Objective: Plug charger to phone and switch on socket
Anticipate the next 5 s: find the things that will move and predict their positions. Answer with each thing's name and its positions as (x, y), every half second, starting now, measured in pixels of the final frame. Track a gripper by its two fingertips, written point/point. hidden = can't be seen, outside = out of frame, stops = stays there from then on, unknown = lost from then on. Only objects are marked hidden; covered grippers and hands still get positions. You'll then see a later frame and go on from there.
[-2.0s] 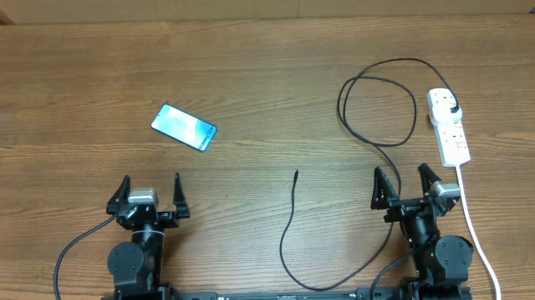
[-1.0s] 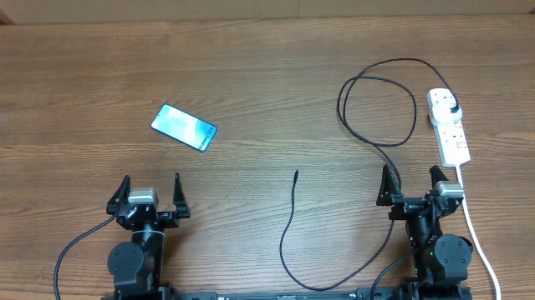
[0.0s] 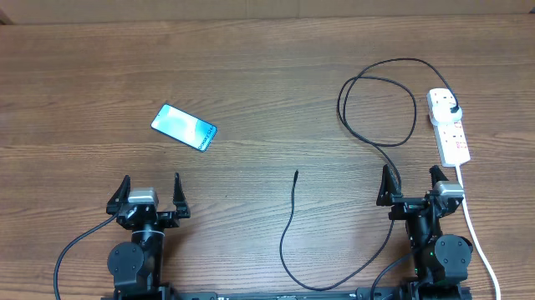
robot's left gripper: (130, 178)/(176, 175) (130, 178)/(176, 175) (130, 178)/(176, 175) (130, 178)/(176, 175) (131, 178)/(177, 175) (138, 177)/(183, 177) (135, 171)/(182, 172) (144, 143)/(187, 144) (163, 123)/(204, 125) (170, 132)/(209, 134) (170, 133)/(209, 133)

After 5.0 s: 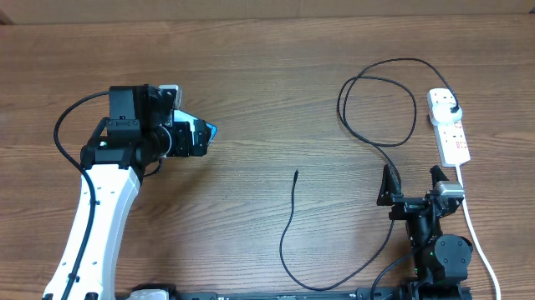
robot's left gripper: (170, 133)/(209, 133) (163, 147)/(199, 129) (163, 150)/(196, 126) (159, 169)/(183, 134) (157, 177)/(178, 139) (167, 158)/(186, 121) (176, 154)/(192, 118) (179, 142)/(194, 109) (181, 145)/(196, 112) (179, 142)/(194, 109) (182, 146)/(197, 115)

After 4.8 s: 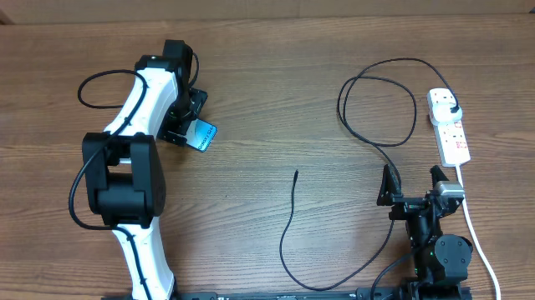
robot's left gripper: (181, 145)/(196, 113) (182, 145)/(197, 114) (181, 145)/(196, 114) (182, 147)/(197, 116) (186, 149)/(200, 118) (184, 151)/(198, 120) (177, 152)/(190, 121) stops

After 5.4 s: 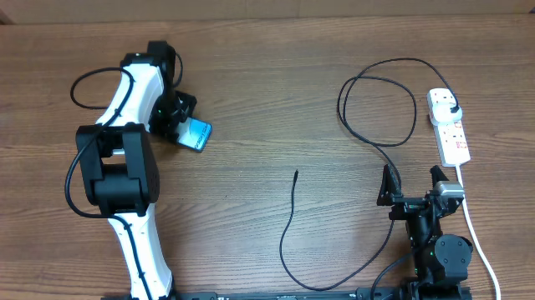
blue-screen smartphone: (178, 128) (201, 103) (225, 93) (237, 91) (238, 90) (238, 90) (238, 90) (238, 90) (240, 92) (241, 99) (236, 103)
robot's left gripper: (176, 141)/(188, 119) (197, 111)/(209, 85) (229, 107)/(237, 78) (237, 104)/(242, 72) (237, 104)/(242, 72) (237, 104)/(242, 72) (237, 104)/(242, 72) (237, 104)/(242, 72) (237, 104)/(242, 72) (243, 114)/(253, 85) (236, 117)/(250, 91)
robot's right gripper: (387, 167)/(431, 167) (387, 167)/(431, 167) (387, 167)/(431, 167) (387, 167)/(431, 167) (387, 167)/(431, 167) (387, 167)/(431, 167) (387, 167)/(431, 167) (387, 167)/(431, 167) (387, 167)/(431, 167) (385, 167)/(428, 165) (376, 170)/(416, 163)

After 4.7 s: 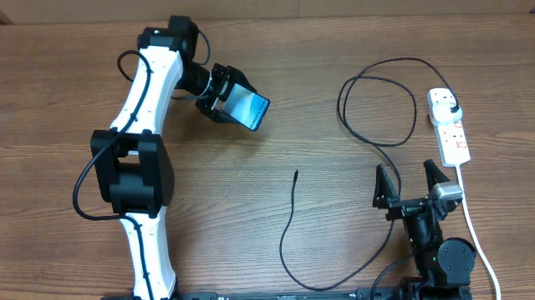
blue-screen smartphone: (240, 104) (234, 102) (240, 104) (246, 106) (257, 108) (275, 112) (292, 115) (299, 117) (298, 109) (296, 95) (293, 86)
robot's left gripper: (240, 119)/(253, 92) (234, 116)/(248, 91) (232, 115)/(247, 90) (240, 118)/(254, 93) (262, 123)/(276, 98) (295, 126)/(310, 101) (300, 129)/(315, 103) (299, 129)/(315, 104) (288, 130)/(311, 96) (244, 100)/(265, 62) (248, 88)/(270, 49)
robot's right gripper: (379, 167)/(423, 161) (380, 164)/(420, 158) (349, 113)/(373, 110) (318, 105)/(328, 125) (292, 115)/(309, 133) (297, 120)/(309, 131) (305, 122)/(312, 127) (309, 123)/(312, 124) (311, 123)/(311, 123) (309, 104)/(309, 104) (293, 83)/(293, 83)

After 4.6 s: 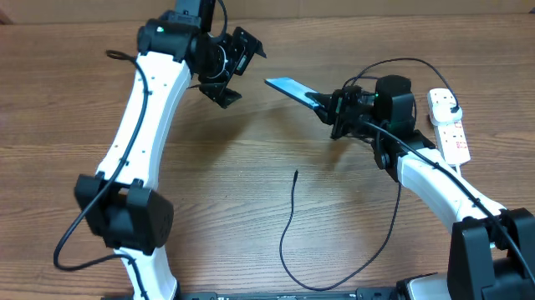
blue-screen smartphone: (296, 92) (292, 84) (288, 76) (286, 73) (287, 73) (274, 64) (216, 64) (202, 66) stops
robot's left gripper: (241, 93)/(263, 54) (254, 86)/(277, 46) (263, 74)/(277, 46) (272, 54)/(274, 49) (270, 55)/(271, 54) (263, 47)/(263, 47) (203, 42)/(203, 42) stops
robot's right gripper: (306, 97)/(306, 97) (290, 81)/(290, 81) (291, 76)/(291, 76) (292, 73)/(292, 74) (291, 70)/(287, 81) (297, 56)/(283, 96) (310, 66)/(301, 98) (314, 50)/(322, 89) (305, 141)/(341, 161) (287, 158)/(325, 170) (283, 163)/(319, 176)

